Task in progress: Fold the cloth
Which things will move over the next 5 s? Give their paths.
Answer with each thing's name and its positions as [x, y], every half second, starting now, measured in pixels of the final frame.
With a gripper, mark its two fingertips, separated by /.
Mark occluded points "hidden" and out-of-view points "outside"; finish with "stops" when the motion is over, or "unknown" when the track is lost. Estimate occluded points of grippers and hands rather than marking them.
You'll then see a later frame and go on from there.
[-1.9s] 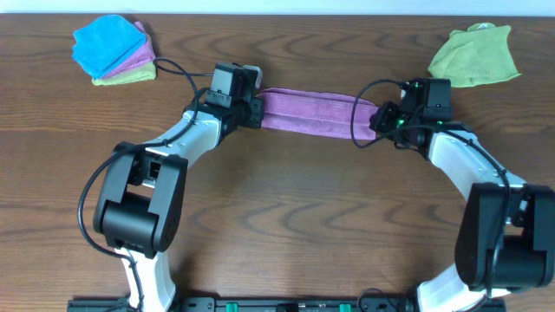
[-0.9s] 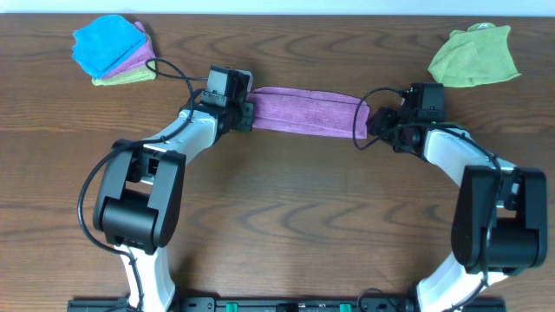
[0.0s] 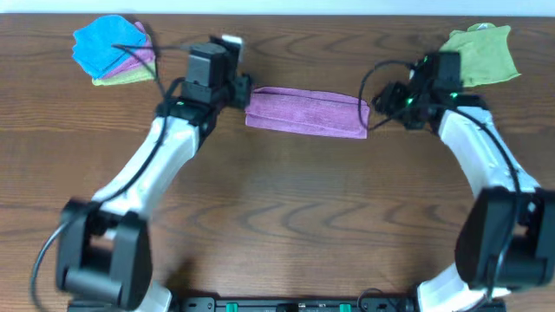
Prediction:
robot's left gripper: [233, 71]/[251, 75] [262, 88]/[262, 89] [262, 94]/[262, 94] [266, 100]/[266, 100] [267, 106]/[267, 106] stops
robot's right gripper: [377, 96]/[389, 103] [366, 95]/[366, 95] [371, 106]/[371, 106] [371, 110]/[371, 110] [375, 114]/[387, 117] [360, 112]/[384, 125] [353, 107]/[376, 121] [349, 107]/[369, 120] [342, 109]/[361, 121] [351, 113]/[368, 125] [353, 114]/[366, 125]

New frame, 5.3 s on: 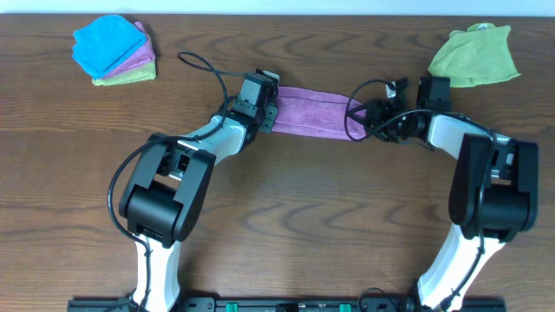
purple cloth: [306, 114] [307, 114] [308, 114] [307, 110] [303, 109] [298, 109] [293, 108] [289, 107] [285, 107] stops
robot's left gripper: [266, 107]/[267, 107] [266, 108]/[267, 108] [267, 108]/[267, 108] [272, 111]/[273, 111] [275, 112]/[275, 112] [275, 112]/[276, 112] [271, 103]/[272, 103] [221, 77]/[222, 77] [221, 88]/[222, 88] stops
robot's right gripper: [348, 117]/[359, 126] [349, 127]/[349, 127] [350, 128]/[350, 128] [352, 114]/[352, 114] [327, 102]/[327, 102] [310, 103]/[310, 103] [311, 103]/[311, 103] [299, 100]/[299, 100] [289, 102]/[289, 102] [285, 103]/[285, 104] [261, 103]/[277, 109]

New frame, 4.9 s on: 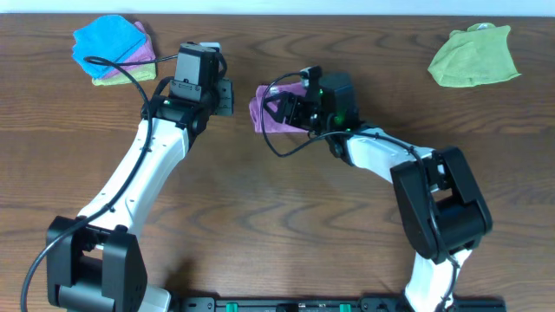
purple cloth: [283, 107] [283, 107] [283, 107] [284, 107] [284, 107] [284, 107] [284, 107] [284, 107] [286, 106] [287, 93] [232, 49]
robot's left gripper: [222, 89]/[223, 89] [223, 94]/[228, 94] [225, 100]/[227, 100] [224, 98]/[228, 98] [227, 94]/[235, 95] [232, 93]/[252, 91] [241, 103]/[259, 100] [248, 111]/[264, 108] [270, 119]/[281, 118] [280, 103]/[280, 103] [232, 45]/[232, 46]
robot's right gripper: [262, 103]/[278, 108] [285, 103]/[297, 112] [355, 103]/[379, 105] [417, 218]/[463, 218] [397, 190]/[436, 202] [399, 190]/[438, 205] stops

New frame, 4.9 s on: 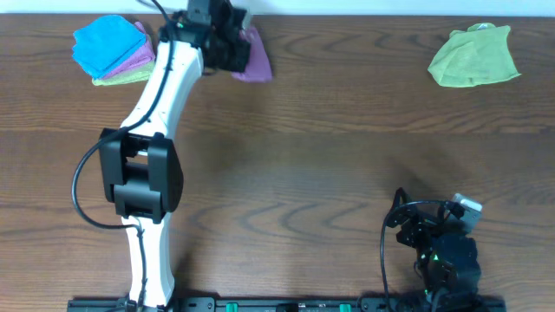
purple cloth: [249, 55] [166, 23] [122, 14] [114, 12] [113, 12] [116, 19] [118, 26] [111, 31] stops
robot's left gripper: [245, 56]/[245, 57] [160, 21]/[160, 21] [115, 17]/[115, 17] [94, 11]/[95, 11] [105, 14]/[106, 13] [114, 25]/[115, 25] [114, 40]/[114, 40] [90, 57]/[108, 47] [89, 62]/[110, 50] outside [120, 12]/[120, 12]

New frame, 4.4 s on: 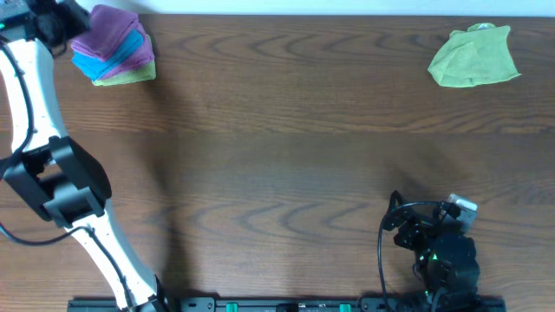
robot's left gripper: [83, 13]/[89, 10] [113, 4]/[114, 4] [135, 34]/[135, 33] [138, 29]/[138, 29] [109, 22]/[110, 22] [114, 60]/[115, 60] [145, 181]/[154, 181] [131, 212]/[178, 208] [105, 203]/[155, 192] [116, 189]/[157, 176] [133, 198]/[177, 198]

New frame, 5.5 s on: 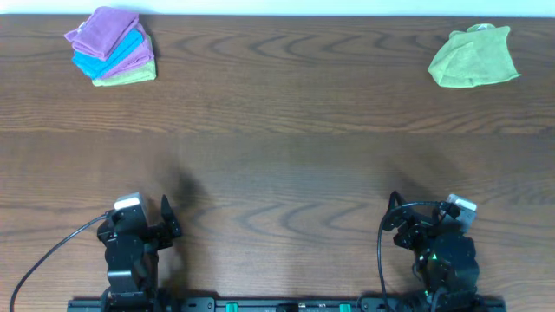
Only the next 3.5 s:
robot's right gripper: [394, 195]/[433, 209] [394, 195]/[433, 209] [394, 195]/[433, 209] [395, 195]/[433, 209] [409, 204]/[454, 217] [394, 213]/[441, 212] stops

